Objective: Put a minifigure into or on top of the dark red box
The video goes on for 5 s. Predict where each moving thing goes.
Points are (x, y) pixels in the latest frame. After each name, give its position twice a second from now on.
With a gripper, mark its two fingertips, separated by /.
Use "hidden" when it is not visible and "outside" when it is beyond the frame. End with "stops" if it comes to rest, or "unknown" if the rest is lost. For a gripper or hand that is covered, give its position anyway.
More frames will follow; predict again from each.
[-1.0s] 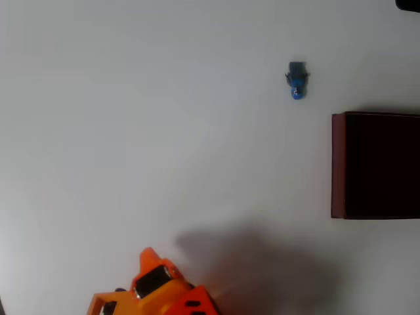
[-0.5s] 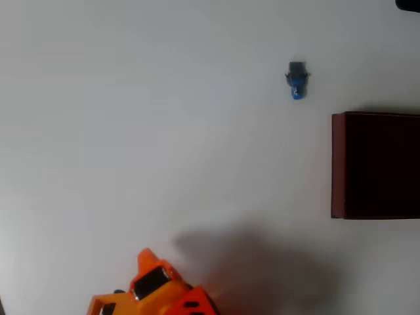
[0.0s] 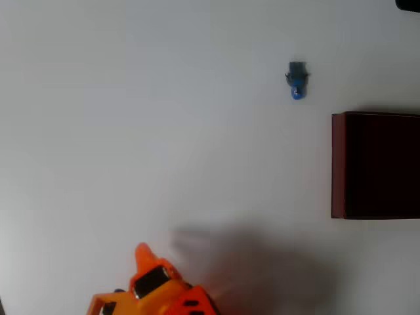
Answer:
gripper: (148, 250)/(144, 246) (183, 235)/(187, 231) (227, 212)/(249, 210) (251, 152)/(274, 154) (277, 125)/(302, 126) (279, 106)/(303, 105) (280, 98)/(304, 96) (284, 93)/(307, 91) (285, 93)/(295, 92) (287, 90)/(293, 89) (397, 131)/(404, 131)

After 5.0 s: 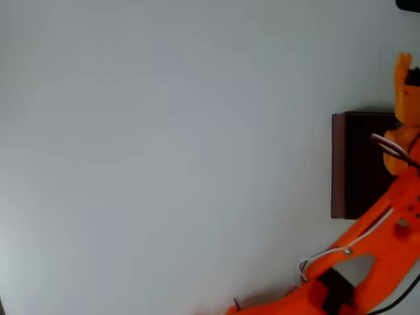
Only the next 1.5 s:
gripper: (397, 131)/(404, 131) (387, 165)/(403, 165) (344, 149)/(355, 140) (166, 219)/(166, 218)

